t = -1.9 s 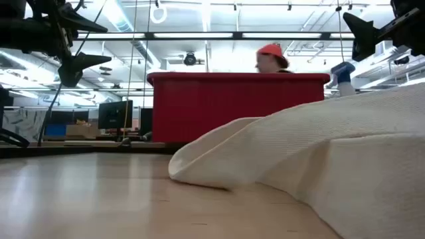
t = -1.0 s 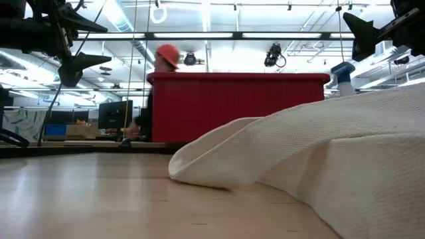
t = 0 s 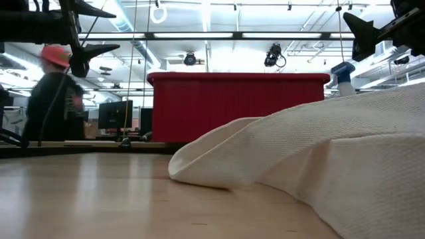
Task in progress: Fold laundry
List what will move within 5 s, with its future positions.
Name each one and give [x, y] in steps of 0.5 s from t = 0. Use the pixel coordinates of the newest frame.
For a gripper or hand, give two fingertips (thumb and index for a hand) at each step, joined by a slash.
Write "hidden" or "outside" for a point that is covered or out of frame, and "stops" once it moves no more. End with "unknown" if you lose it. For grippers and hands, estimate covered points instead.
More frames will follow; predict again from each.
hand on the left: outside outside outside outside outside outside outside [121, 48]/[141, 58] [160, 47]/[149, 40] [181, 31]/[168, 23] [193, 22]/[179, 13]
robot's left gripper: [120, 45]/[117, 17] [121, 50]/[121, 24] [119, 29]/[115, 2] [143, 19]/outside [204, 26]/[206, 5] [230, 60]/[235, 44] [226, 87]/[235, 78] [211, 122]/[220, 116] [224, 114]/[228, 100] [226, 100]/[228, 92] [226, 113]/[231, 110]
robot's right gripper: outside/[344, 17] outside/[337, 17] outside/[352, 28] [350, 25]/[345, 53] outside/[324, 27] outside/[297, 19] [271, 25]/[283, 42] [267, 24]/[278, 42] stops

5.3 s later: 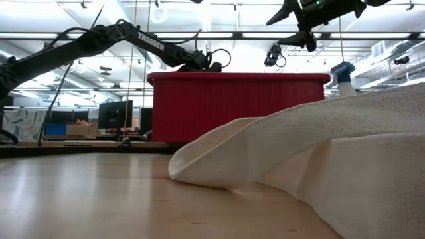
blue plaid garment: hidden hidden hidden hidden hidden hidden hidden [218, 87] [202, 39] [172, 27] [147, 117]
hand on the left: outside [174, 13]/[203, 28] [185, 13]/[192, 18] [195, 13]/[181, 8] [181, 12]/[181, 9] [166, 10]/[182, 10] [154, 9]/[182, 11] outside outside outside outside
robot's left gripper: [234, 99]/[236, 92] [230, 102]/[235, 98] [231, 113]/[234, 106] [234, 108]/[238, 94] [225, 106]/[230, 93] [225, 115]/[229, 107] [228, 114]/[228, 114] [217, 64]/[217, 63] [199, 11]/[199, 10] outside [152, 85]/[152, 85]
robot's right gripper: [266, 25]/[276, 44] [266, 25]/[276, 44] [266, 25]/[276, 43] [265, 24]/[275, 43] [266, 25]/[276, 44] [267, 26]/[277, 45] [267, 26]/[276, 44] [269, 24]/[277, 42] [287, 3]/[293, 24] outside/[300, 18] outside/[296, 12]

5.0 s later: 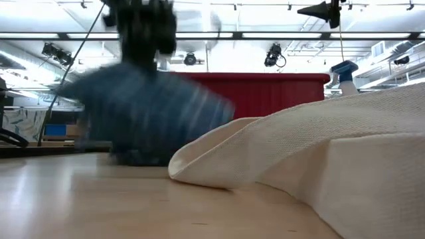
blue plaid garment: [147, 117] [139, 125] [130, 133] [125, 138] stops
hand on the left: outside outside outside outside outside [129, 49]/[150, 59] [141, 98]/[130, 81] [133, 70]/[121, 55] [125, 42]/[112, 29] [112, 24]/[99, 12] [94, 23]/[84, 11]
robot's left gripper: [152, 85]/[152, 85] [150, 115]/[153, 100] [201, 72]/[208, 62] [218, 85]/[224, 78] [222, 105]/[229, 98] [218, 116]/[226, 111] [218, 131]/[225, 126] [222, 119]/[222, 119] [216, 97]/[216, 97] [208, 110]/[210, 110] [200, 108]/[209, 107]
robot's right gripper: outside/[296, 12] outside/[295, 9] outside/[288, 19] [265, 20]/[271, 40] [263, 42]/[274, 59] [253, 50]/[263, 68] [252, 47]/[261, 65] [251, 45]/[259, 64] [258, 42]/[267, 61] [251, 51]/[262, 65] [241, 85]/[255, 95]

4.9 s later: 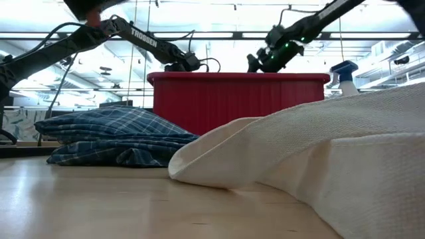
grey garment: hidden hidden hidden hidden hidden hidden [186, 52] [165, 46] [153, 66] [141, 87] [131, 108]
hand on the left: [94, 23]/[84, 11] outside outside [199, 81]/[216, 53] outside outside outside outside outside outside outside
robot's left gripper: [201, 113]/[208, 112] [231, 94]/[241, 87] [238, 108]/[253, 104] [232, 126]/[247, 126] [233, 106]/[234, 106] [213, 62]/[213, 62] [199, 19]/[199, 19] [184, 22]/[183, 22] [173, 39]/[172, 40] [167, 76]/[160, 81] [157, 81]/[140, 65]
robot's right gripper: [241, 83]/[254, 93] [252, 91]/[267, 99] [246, 81]/[260, 92] [248, 70]/[261, 81] [255, 55]/[267, 68] [268, 44]/[281, 56] [278, 33]/[290, 45] [281, 20]/[293, 35] [279, 18]/[293, 34] [280, 12]/[295, 30] [279, 9]/[293, 28]

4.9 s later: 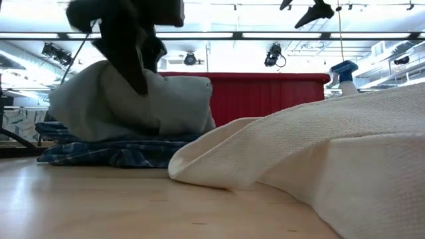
grey garment: [131, 104] [127, 123] [127, 133] stops
hand on the left: outside outside outside outside outside [141, 53]/[169, 50] [156, 101]/[214, 50] [174, 112]/[198, 76] outside outside [179, 54]/[185, 26]
robot's left gripper: [155, 95]/[141, 92] [164, 84]/[151, 73] [166, 83]/[161, 74] [210, 56]/[225, 46] [225, 90]/[237, 81] [217, 116]/[229, 109] [216, 133]/[228, 129] [225, 128]/[225, 128] [223, 96]/[223, 96] [228, 104]/[228, 104] [223, 120]/[231, 121]
robot's right gripper: [279, 10]/[293, 28] [279, 10]/[293, 28] [279, 10]/[292, 27] [259, 28]/[270, 42] [255, 49]/[268, 60] [245, 65]/[257, 76] [243, 64]/[255, 76] [243, 63]/[254, 75] [250, 70]/[261, 81] [256, 93]/[269, 104] [257, 105]/[273, 116]

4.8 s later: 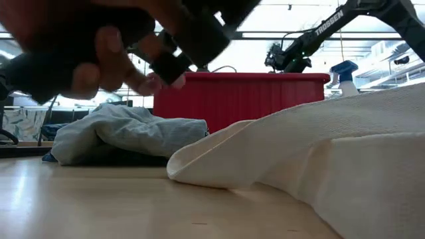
hand on the left: [178, 82]/[199, 41] [179, 11]/[163, 3] [187, 49]/[193, 9] [194, 88]/[223, 15] outside outside [240, 3]/[232, 0] [244, 27]/[232, 13] [249, 50]/[232, 27] outside outside
robot's left gripper: [224, 124]/[229, 124] [223, 100]/[232, 99] [232, 122]/[242, 119] [232, 131]/[240, 129] [229, 111]/[236, 109] [238, 91]/[243, 87] [242, 102]/[253, 99] [243, 116]/[254, 116] [240, 120]/[241, 120] [223, 96]/[223, 95] [206, 66]/[206, 66]
robot's right gripper: [256, 103]/[271, 114] [261, 109]/[276, 120] [260, 118]/[276, 129] [248, 116]/[262, 126] [255, 119]/[256, 119] [249, 94]/[249, 95] [248, 94]/[248, 94] [247, 93]/[248, 94] [245, 90]/[247, 93] [250, 67]/[253, 76] [251, 35]/[253, 46]

